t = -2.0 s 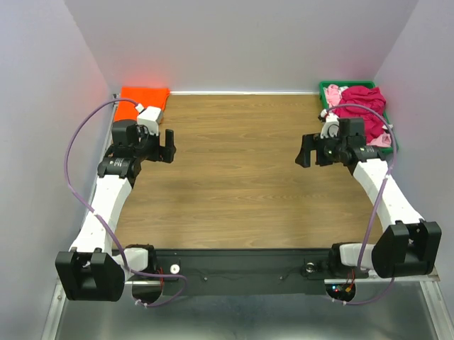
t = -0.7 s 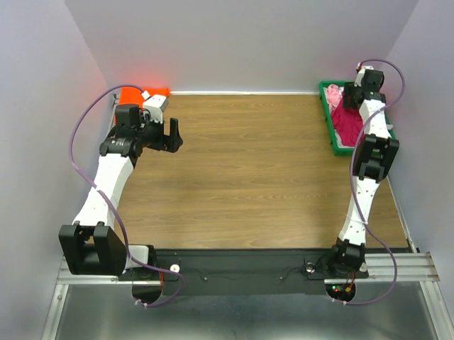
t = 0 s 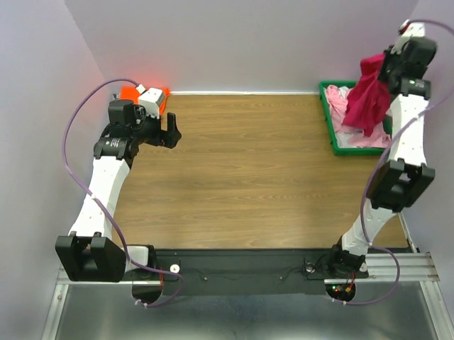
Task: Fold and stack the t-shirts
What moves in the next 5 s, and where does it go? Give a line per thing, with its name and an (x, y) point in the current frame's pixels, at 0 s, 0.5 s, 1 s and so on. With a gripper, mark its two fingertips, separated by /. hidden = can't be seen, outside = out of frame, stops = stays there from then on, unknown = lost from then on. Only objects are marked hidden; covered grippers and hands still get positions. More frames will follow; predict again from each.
crimson t-shirt: (368, 96) (345, 86) (283, 144) (270, 151) (270, 151) (268, 153) (259, 158) (252, 138) (245, 98) (234, 119) (231, 134)
robot's left gripper: (159, 128)/(181, 135) (160, 128)/(181, 135) (167, 129)/(186, 138) (221, 155)/(231, 169) (248, 148)/(255, 159) (243, 161)/(243, 161) (212, 160)/(212, 160) (208, 156)/(208, 156) (195, 38)/(195, 38) (186, 144)/(189, 150) (180, 172)/(185, 188)
robot's right gripper: (383, 68)/(383, 68) (380, 31)/(380, 31) (264, 144)/(276, 131) (294, 174)/(306, 170) (301, 180)/(312, 178) (302, 177)/(302, 177) (305, 160)/(305, 160) (305, 156)/(305, 156) (319, 46)/(319, 46) (306, 142)/(321, 125) (306, 184)/(315, 173)

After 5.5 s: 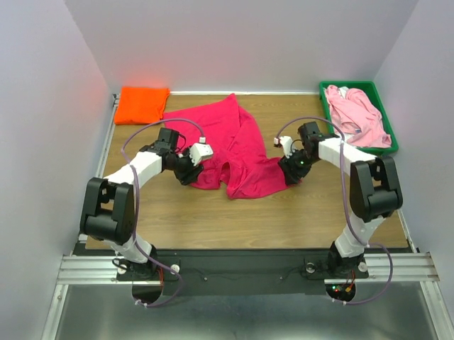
crimson t-shirt: (228, 147) (227, 149) (205, 178) (199, 184) (200, 185) (205, 185) (209, 188) (218, 194) (227, 199) stops
robot's left gripper: (192, 170)/(197, 180) (205, 183)/(205, 184) (159, 194)/(160, 197) (159, 171)/(163, 179) (162, 173)/(166, 177) (169, 156)/(174, 160) (181, 163)/(189, 171) (184, 170)/(186, 171) (158, 160)/(158, 160) (141, 173)/(148, 178) (155, 133)/(162, 137)
robot's right gripper: (286, 184)/(292, 177) (290, 184)/(290, 184) (277, 217)/(277, 214) (247, 162)/(250, 159) (260, 174)/(262, 172) (264, 176)/(266, 174) (250, 165)/(252, 163) (275, 193)/(277, 191) (291, 200)/(293, 198) (293, 207)/(299, 201) (286, 152)/(293, 148)

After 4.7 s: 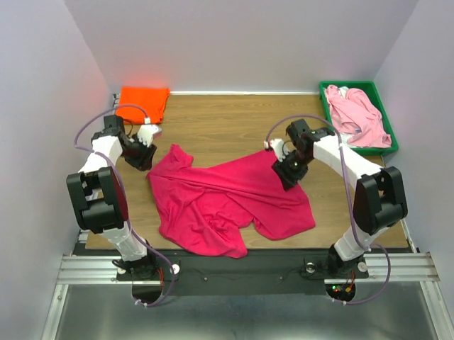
crimson t-shirt: (226, 200) (226, 200) (226, 200) (226, 200) (225, 198) (223, 195) (223, 195) (223, 195) (224, 185) (223, 138) (228, 131)
robot's left gripper: (144, 161)/(151, 167) (164, 141)/(171, 146) (167, 142)/(175, 146) (174, 145)/(175, 145) (159, 138)/(159, 138) (153, 134)/(153, 134) (157, 134)/(157, 134) (158, 136)/(158, 136) (157, 134)/(157, 134) (137, 69)/(137, 69) (98, 59)/(98, 59)
robot's right gripper: (285, 190)/(291, 183) (289, 151)/(296, 148) (283, 147)/(291, 145) (276, 150)/(283, 149) (280, 151)/(280, 151) (281, 150)/(281, 150) (276, 144)/(285, 142) (271, 147)/(277, 145) (274, 147)/(274, 147) (304, 78)/(304, 78) (355, 48)/(355, 48)

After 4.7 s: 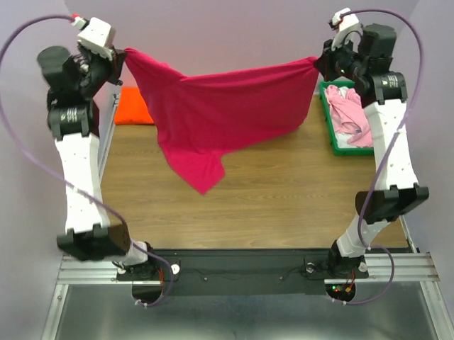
crimson t-shirt: (219, 111) (232, 141) (240, 176) (237, 205) (231, 186) (233, 187) (235, 191) (238, 196) (238, 197) stops
robot's left gripper: (125, 52)/(125, 52) (80, 80)/(80, 80) (91, 91)/(91, 91) (159, 135)/(159, 135) (177, 112)/(177, 112) (176, 121)/(176, 121) (177, 118)/(177, 118) (190, 162)/(190, 162) (190, 193)/(190, 193) (188, 165)/(188, 165) (189, 166)/(189, 166)
robot's right gripper: (315, 62)/(315, 62) (393, 47)/(393, 47) (369, 66)/(369, 66) (298, 132)/(298, 132) (292, 126)/(292, 126) (294, 121)/(294, 121) (295, 120)/(295, 120) (307, 131)/(307, 131) (307, 151)/(307, 151) (313, 131)/(313, 131) (313, 142)/(313, 142)

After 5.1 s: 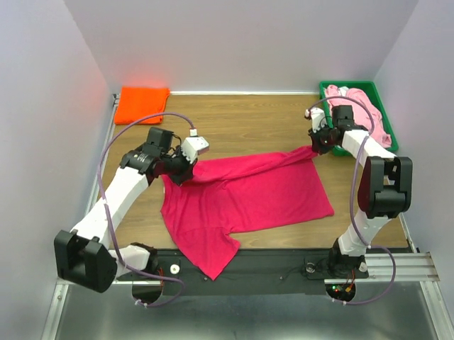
crimson t-shirt: (238, 200) (237, 201) (237, 201) (236, 201) (223, 197) stops
robot's left gripper: (192, 177)/(192, 177) (161, 145)/(171, 153) (162, 156)/(168, 159) (160, 161)/(160, 161) (145, 151)/(151, 154) (175, 179)/(182, 185) (176, 189)/(184, 195) (179, 195)/(182, 197) (182, 194)/(184, 197) (184, 195)/(184, 195) (184, 191)/(184, 191)
robot's right gripper: (313, 149)/(313, 149) (311, 141)/(321, 134) (304, 153)/(310, 150) (305, 151)/(307, 150) (300, 146)/(307, 143) (284, 154)/(290, 146) (286, 160)/(291, 153) (288, 160)/(292, 153) (289, 159)/(293, 151) (292, 159)/(294, 153) (298, 152)/(302, 145)

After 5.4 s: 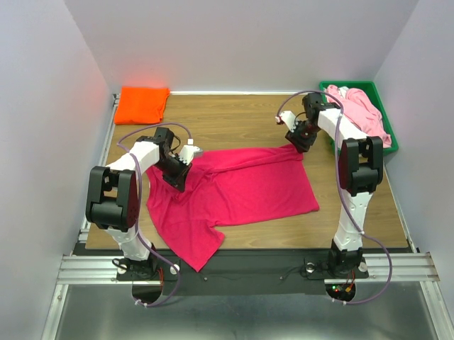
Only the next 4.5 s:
crimson t-shirt: (222, 198) (222, 197) (223, 185) (224, 177) (224, 175) (224, 175) (225, 176) (227, 181) stops
robot's left gripper: (184, 190)/(184, 190) (182, 184)/(182, 184) (162, 126)/(162, 126) (165, 108)/(165, 108) (171, 101)/(175, 105) (149, 118)/(155, 122) (160, 187)/(163, 189) (149, 194)/(154, 199) (151, 111)/(160, 116) (162, 120)/(172, 123)
robot's right gripper: (299, 152)/(302, 146) (301, 154)/(301, 154) (301, 118)/(301, 118) (296, 124)/(296, 124) (296, 122)/(303, 117) (298, 138)/(304, 134) (300, 179)/(304, 176) (304, 184)/(310, 178) (296, 123)/(305, 117) (294, 126)/(303, 121)

